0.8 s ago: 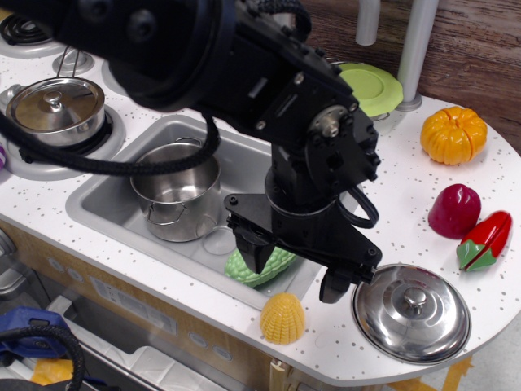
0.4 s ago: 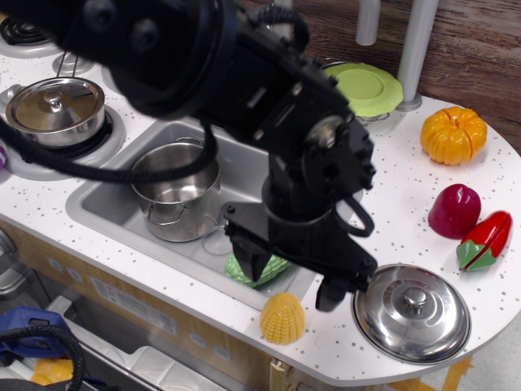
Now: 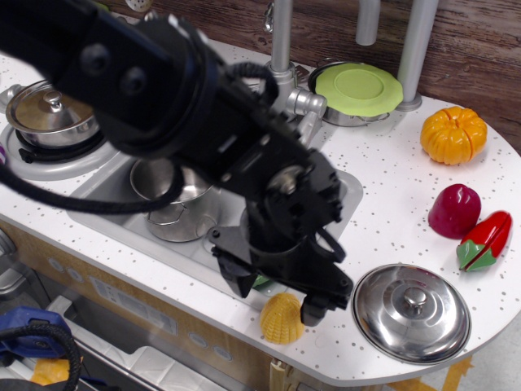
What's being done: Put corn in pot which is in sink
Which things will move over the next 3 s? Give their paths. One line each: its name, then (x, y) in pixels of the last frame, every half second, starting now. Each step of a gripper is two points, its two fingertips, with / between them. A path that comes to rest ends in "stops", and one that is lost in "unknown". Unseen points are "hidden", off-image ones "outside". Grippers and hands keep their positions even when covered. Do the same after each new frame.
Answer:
yellow toy corn: (282, 319) (268, 319) (260, 319) (232, 258) (210, 218) (197, 210) (184, 202)
black robot gripper: (243, 296)/(309, 324) (240, 311)/(298, 336) (239, 314)/(286, 336) (216, 254)/(255, 277) (198, 208)/(229, 231) (186, 183)/(211, 205) (173, 158)/(192, 178)

